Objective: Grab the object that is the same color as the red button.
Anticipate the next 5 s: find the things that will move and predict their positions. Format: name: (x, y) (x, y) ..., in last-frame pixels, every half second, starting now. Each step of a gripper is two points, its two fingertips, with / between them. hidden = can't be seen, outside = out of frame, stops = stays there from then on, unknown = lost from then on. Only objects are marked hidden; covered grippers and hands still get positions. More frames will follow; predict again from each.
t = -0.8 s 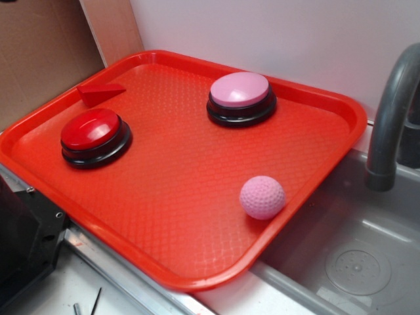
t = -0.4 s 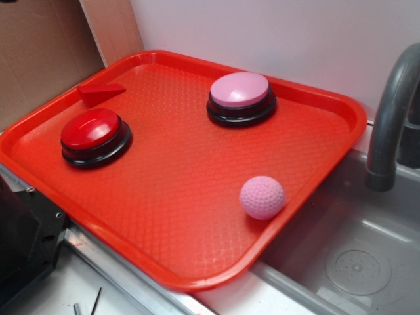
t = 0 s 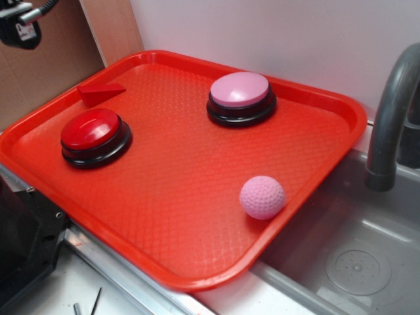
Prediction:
robot's right gripper: outside/(31, 47) (1, 54)/(27, 66) (13, 63)/(38, 76) (66, 69)/(84, 90) (74, 78)/(94, 98) (74, 82)/(96, 97) (94, 82)/(113, 97) (94, 94)/(114, 109) (91, 98)/(120, 106) (82, 84)/(117, 75) (90, 88)/(126, 82)

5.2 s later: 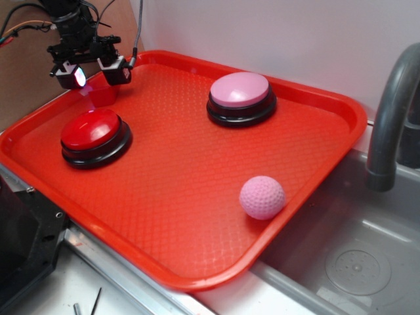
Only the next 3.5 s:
red wedge block: (103, 96) (102, 96) (102, 97) (101, 97) (102, 97) (100, 98) (89, 80) (64, 36)
robot's right gripper: (93, 90)/(129, 85) (85, 113)/(123, 109) (83, 104)/(121, 100) (91, 97)/(129, 81) (92, 107)/(130, 88) (97, 109)/(126, 94) (85, 102)/(116, 91) (68, 32)/(100, 32)

